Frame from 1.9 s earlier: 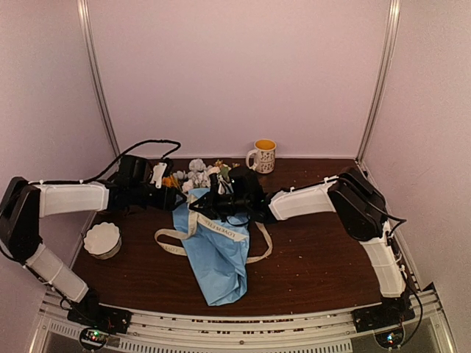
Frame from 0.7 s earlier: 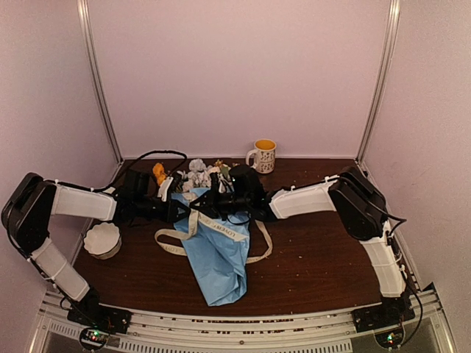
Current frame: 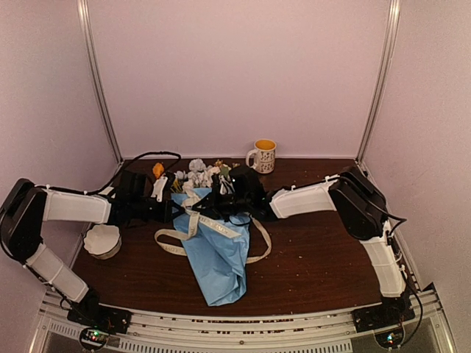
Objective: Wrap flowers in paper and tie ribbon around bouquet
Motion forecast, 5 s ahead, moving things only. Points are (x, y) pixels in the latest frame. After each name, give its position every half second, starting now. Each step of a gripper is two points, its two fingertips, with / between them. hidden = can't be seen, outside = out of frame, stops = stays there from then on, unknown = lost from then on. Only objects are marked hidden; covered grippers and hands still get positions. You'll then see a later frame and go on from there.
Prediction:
cream printed ribbon: (208, 230) (199, 224) (192, 225) (193, 228) (194, 232) (194, 233) (196, 232) (199, 231) stops
robot's left gripper: (183, 211)/(183, 211) (155, 222)/(155, 222) (138, 237)/(140, 237) (138, 209)/(154, 211) (202, 198)/(211, 214) (203, 213)/(208, 221) (203, 214)/(203, 214) (206, 206)/(207, 207) (217, 211)/(217, 211) stops
robot's right gripper: (194, 208)/(195, 208) (203, 200)/(203, 200) (206, 201)/(206, 201) (206, 207)/(206, 207) (209, 208)/(209, 208) (211, 210)/(211, 210) (213, 213)/(215, 214) (218, 229)/(226, 230) (217, 230)/(223, 232) (240, 216)/(247, 219) (229, 222)/(235, 223)

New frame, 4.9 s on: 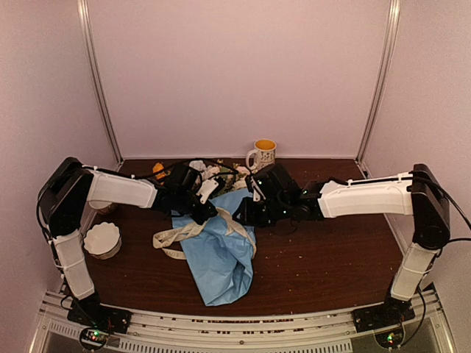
cream printed ribbon: (200, 232) (199, 232) (198, 232) (197, 232) (197, 231) (197, 231) (195, 229) (192, 231) stops
robot's left gripper: (215, 213)/(216, 213) (216, 214)/(216, 214) (216, 215)/(216, 215) (211, 211)/(218, 217) (187, 202)/(200, 210) (147, 239)/(163, 240) (157, 234)/(158, 234) (152, 210)/(156, 210) (147, 231)/(157, 232) (143, 229)/(156, 230) (139, 226)/(153, 225)
robot's right gripper: (233, 218)/(239, 219) (228, 231)/(236, 231) (227, 229)/(235, 229) (232, 233)/(232, 233) (228, 233)/(229, 233) stops

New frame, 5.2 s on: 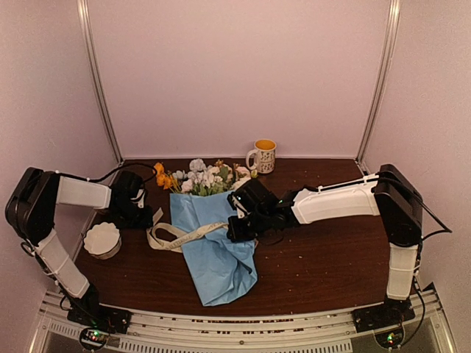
cream printed ribbon: (190, 234) (191, 229) (200, 219) (199, 208) (198, 206) (199, 213) (201, 220) (202, 221) (202, 224) (202, 224) (205, 228)
robot's left gripper: (146, 225)/(152, 224) (140, 215)/(140, 215) (138, 213)/(138, 213) (133, 209)/(145, 207) (170, 162)/(182, 181) (198, 169)/(199, 169) (203, 173)/(203, 173) (203, 174)/(203, 174) (203, 175)/(204, 175) (202, 176)/(203, 176) (196, 174)/(200, 180)
robot's right gripper: (229, 236)/(229, 236) (237, 235)/(238, 235) (210, 155)/(210, 155) (184, 124)/(185, 124) (174, 123)/(175, 123) (181, 144)/(181, 144) (202, 157)/(223, 147) (195, 167)/(209, 160) (192, 197)/(206, 191) (184, 199)/(191, 196) (188, 197)/(188, 197)

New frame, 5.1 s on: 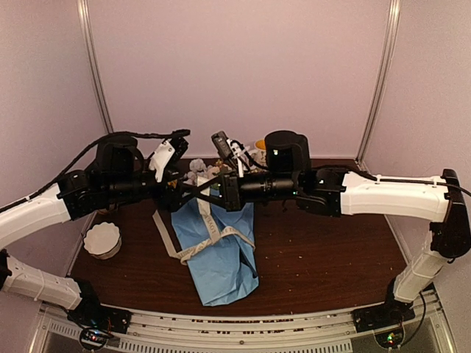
flower bouquet in blue paper: (214, 229) (214, 229) (214, 229) (214, 229) (214, 229) (214, 229) (215, 222) (216, 211) (216, 213) stops
cream printed ribbon: (206, 229) (214, 226) (216, 227) (217, 227) (219, 222) (212, 219) (214, 220) (235, 221) (234, 214) (233, 207) (230, 203)
robot's left gripper: (184, 173)/(199, 191) (155, 234)/(166, 239) (163, 251)/(178, 260) (179, 249)/(183, 252) (174, 240)/(174, 240) (167, 230)/(168, 230) (157, 225)/(157, 225) (127, 248)/(128, 248) (126, 248)/(126, 248) (174, 204)/(194, 215) (239, 167)/(246, 197)
robot's right gripper: (194, 193)/(194, 193) (202, 186)/(202, 186) (205, 186)/(205, 185) (207, 187)/(207, 187) (224, 179)/(224, 179) (198, 172)/(198, 172) (206, 155)/(206, 155) (375, 212)/(375, 212) (376, 218)/(376, 218) (279, 155)/(279, 155) (248, 137)/(248, 136)

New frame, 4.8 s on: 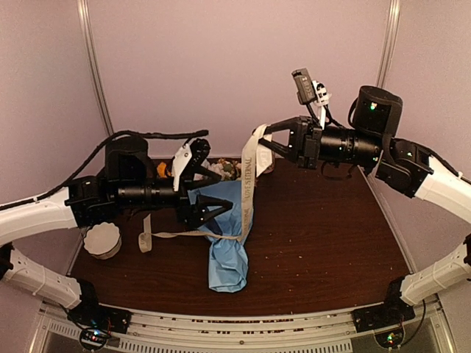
cream printed ribbon: (232, 202) (227, 204) (212, 212) (212, 217) (220, 232) (217, 234) (213, 235) (213, 251) (216, 256) stops
robot's left gripper: (221, 179)/(232, 206) (250, 165)/(250, 166) (235, 153)/(235, 154) (220, 156)/(227, 168) (176, 219)/(190, 235) (182, 231)/(190, 240) (185, 232)/(186, 232) (174, 227)/(175, 227) (175, 231)/(176, 231) (192, 250)/(192, 250) (197, 234)/(197, 234)
robot's right gripper: (252, 135)/(252, 135) (249, 139)/(249, 138) (227, 217)/(245, 205) (230, 197)/(231, 196) (234, 195)/(234, 195) (230, 198)/(230, 198) (230, 203)/(230, 203) (268, 299)/(268, 299) (280, 282)/(280, 282) (299, 244)/(306, 246) (271, 215)/(281, 215)

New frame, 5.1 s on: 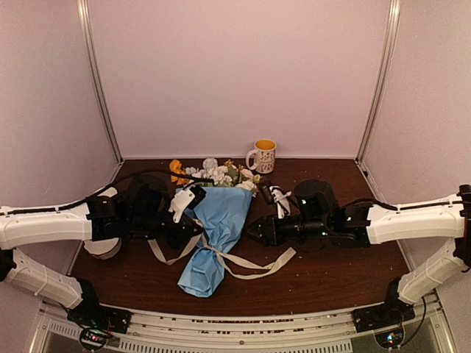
robot's left gripper: (201, 230)/(202, 230) (210, 223)/(210, 223) (211, 223)/(212, 223) (211, 223)/(211, 223) (204, 221)/(208, 225) (176, 210)/(192, 226) (187, 214)/(202, 235) (199, 216)/(202, 221) (203, 212)/(209, 221) (205, 213)/(212, 226) (208, 218)/(209, 218)
robot's right gripper: (244, 231)/(252, 228) (208, 240)/(215, 238) (202, 238)/(209, 236) (203, 236)/(209, 235) (206, 231)/(206, 231) (210, 233)/(211, 233) (205, 220)/(205, 220) (206, 220)/(206, 220) (206, 218)/(206, 218) (205, 207)/(206, 207) (225, 215)/(233, 212)

